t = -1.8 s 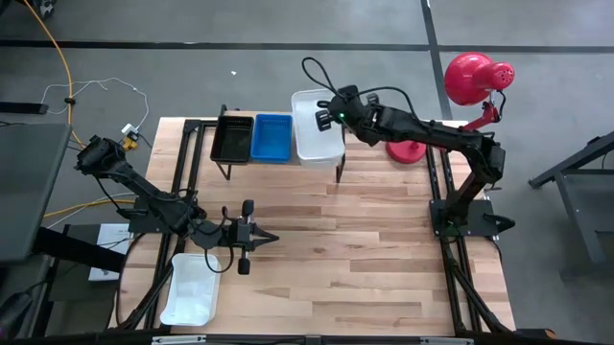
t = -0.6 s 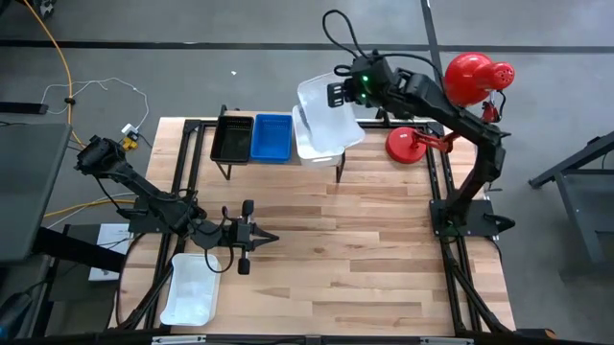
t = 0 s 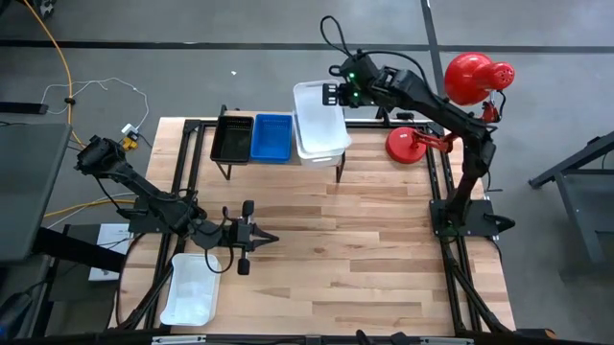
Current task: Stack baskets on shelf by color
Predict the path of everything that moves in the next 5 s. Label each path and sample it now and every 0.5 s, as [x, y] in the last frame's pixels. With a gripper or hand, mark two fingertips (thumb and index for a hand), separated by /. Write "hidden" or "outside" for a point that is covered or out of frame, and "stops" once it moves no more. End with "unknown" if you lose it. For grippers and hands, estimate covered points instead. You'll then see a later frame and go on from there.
white plastic basket: [321, 117] [322, 122] [321, 126] [319, 129] stops
robot's left gripper: [279, 240]/[279, 240] [279, 240]/[279, 240] [279, 240]/[279, 240] [279, 240]/[279, 240] [279, 240]/[279, 240] [278, 240]/[278, 240] [279, 232]/[279, 232] [294, 192]/[294, 192] [280, 172]/[280, 172] [266, 188]/[266, 188] [248, 246]/[246, 254]
robot's right gripper: [338, 96]/[338, 96] [342, 103]/[342, 103] [338, 114]/[338, 114] [338, 113]/[338, 113] [330, 107]/[338, 105] [360, 121]/[364, 117] [367, 145]/[367, 145] [348, 151]/[348, 151] [341, 150]/[341, 150] [343, 150]/[343, 150] [349, 154]/[349, 154]

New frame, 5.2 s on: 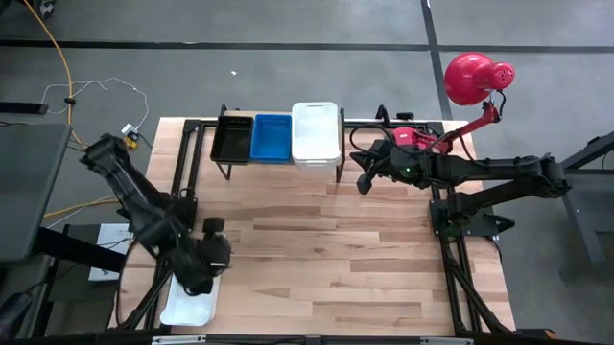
white plastic basket: [191, 289] [191, 289] [191, 289] [204, 277] [248, 207] [289, 137] [306, 120] [308, 124] [310, 125] [314, 126] [319, 123]
robot's left gripper: [233, 253]/[231, 266] [208, 254]/[207, 268] [212, 252]/[210, 264] [215, 246]/[214, 246] [244, 175]/[244, 175] [282, 85]/[282, 85] [306, 79]/[306, 79] [312, 87]/[312, 87] [312, 84]/[312, 91] [312, 83]/[312, 94] [301, 77]/[302, 88]
robot's right gripper: [350, 154]/[350, 154] [351, 156]/[351, 156] [351, 156]/[351, 156] [352, 158]/[352, 158] [347, 171]/[347, 171] [346, 176]/[346, 176] [346, 173]/[346, 173] [347, 173]/[347, 173] [347, 170]/[347, 170] [348, 164]/[348, 164] [352, 153]/[352, 153]

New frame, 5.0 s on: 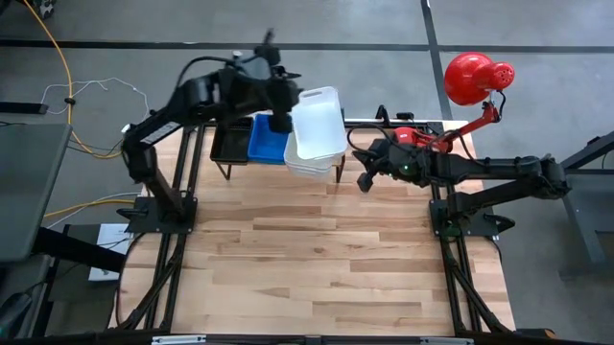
robot's left gripper: [301, 77]/[302, 88] [273, 108]/[273, 109] [266, 160]/[266, 160] [282, 164]/[282, 164] [284, 159]/[284, 159] [285, 160]/[285, 160] [288, 158]/[288, 158] stops
robot's right gripper: [352, 153]/[352, 153] [350, 142]/[350, 142] [349, 145]/[349, 145] [348, 148]/[348, 148] [347, 151]/[347, 151] [343, 152]/[343, 152] [338, 156]/[338, 156] [346, 138]/[346, 138] [338, 93]/[338, 93] [322, 89]/[322, 89] [324, 88]/[324, 88]

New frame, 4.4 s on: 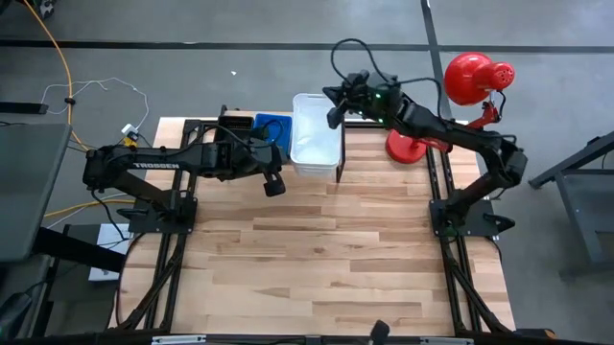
white plastic basket: [317, 129] [317, 129] [317, 129] [317, 129] [317, 129] [317, 129] [319, 128] [323, 124] [331, 124] [325, 124] [325, 128]
robot's left gripper: [289, 157]/[289, 157] [289, 158]/[289, 158] [288, 155]/[288, 155] [288, 154]/[288, 154] [288, 154]/[288, 154] [279, 155]/[279, 155] [270, 149]/[270, 149] [260, 139]/[260, 139] [260, 140]/[260, 140] stops
robot's right gripper: [323, 90]/[323, 90] [321, 89]/[321, 89] [332, 88]/[332, 87] [346, 112]/[353, 106] [343, 115]/[352, 111] [336, 121]/[344, 117] [339, 116]/[341, 115] [338, 100]/[339, 100] [347, 104]/[347, 104] [339, 106]/[339, 106] [345, 114]/[345, 114]

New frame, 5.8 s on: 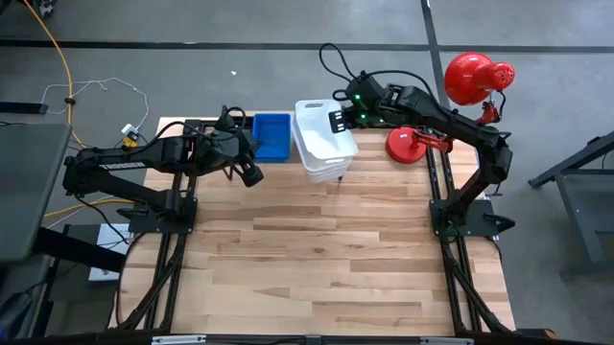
robot's left gripper: [262, 143]/[262, 143] [263, 143]/[263, 143] [276, 141]/[276, 141] [280, 166]/[280, 166] [272, 192]/[272, 192] [262, 196]/[262, 196] [253, 194]/[253, 194] [253, 193]/[253, 193] [244, 199]/[244, 199] stops
robot's right gripper: [343, 119]/[343, 119] [340, 112]/[346, 109] [364, 132]/[369, 126] [369, 173]/[369, 173] [351, 161]/[351, 161] [344, 163]/[344, 163] [345, 162]/[345, 162] [346, 165]/[346, 165] [365, 169]/[365, 169] [383, 182]/[383, 182] [385, 185]/[385, 185]

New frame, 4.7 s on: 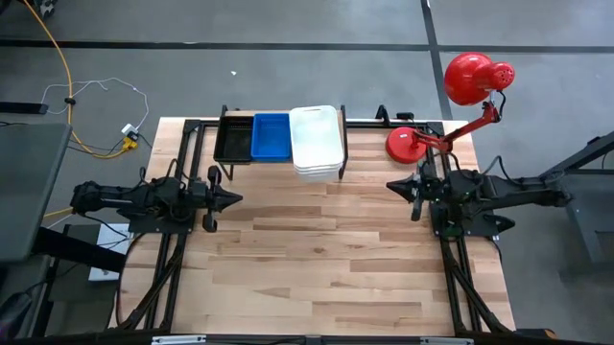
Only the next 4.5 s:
human hand: outside outside outside outside outside outside outside [0, 315]/[7, 313] [2, 311]/[12, 311] [5, 306]/[19, 309]

